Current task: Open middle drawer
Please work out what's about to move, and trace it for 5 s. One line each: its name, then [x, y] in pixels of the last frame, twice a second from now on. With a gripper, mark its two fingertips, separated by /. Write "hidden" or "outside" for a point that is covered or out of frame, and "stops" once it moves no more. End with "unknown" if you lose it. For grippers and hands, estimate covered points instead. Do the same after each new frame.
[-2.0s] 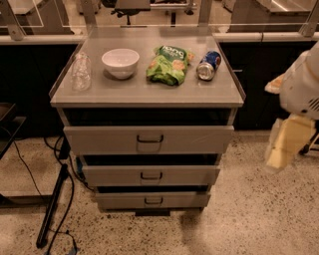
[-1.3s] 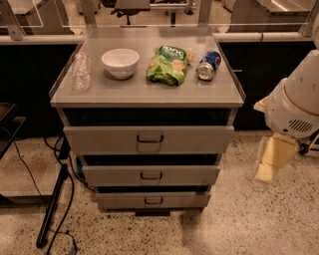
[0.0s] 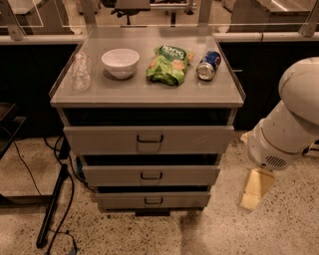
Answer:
robot gripper: [241, 138]/[244, 210] [235, 156]/[234, 224] [233, 165]/[227, 228] [230, 170]/[223, 231] [216, 173]/[210, 229] [203, 174]/[199, 226] [200, 175]/[194, 225] [195, 176]/[185, 222] [191, 174]/[180, 217] [189, 171]/[176, 211] [186, 168]/[172, 206]

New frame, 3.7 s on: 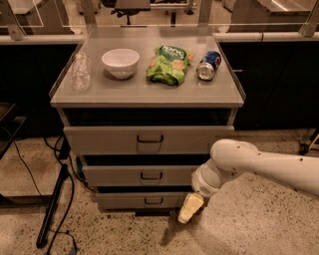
robot gripper: [193, 176]/[182, 221] [190, 173]/[179, 215] [188, 170]/[175, 209] [186, 168]/[172, 205] [184, 167]/[171, 203] [183, 167]/[170, 201] [181, 167]/[169, 202] [183, 168]/[171, 201] [183, 168]/[171, 202] stops

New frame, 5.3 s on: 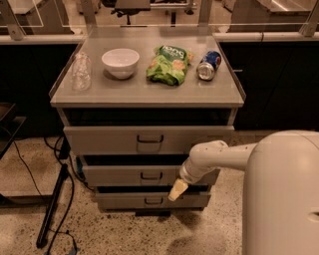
gray drawer with dark handle: [151, 172] [151, 172] [151, 174] [151, 176] [151, 180] [151, 187] [151, 191] [151, 193] [151, 197] stops
robot gripper: [182, 165]/[171, 199] [180, 165]/[170, 199] [179, 167]/[170, 201] [179, 170]/[170, 205] [182, 178]/[173, 213] [187, 188]/[178, 222] [190, 195]/[181, 228] [193, 200]/[184, 234] [198, 207]/[189, 244] [202, 212]/[193, 251] [203, 211]/[195, 253]

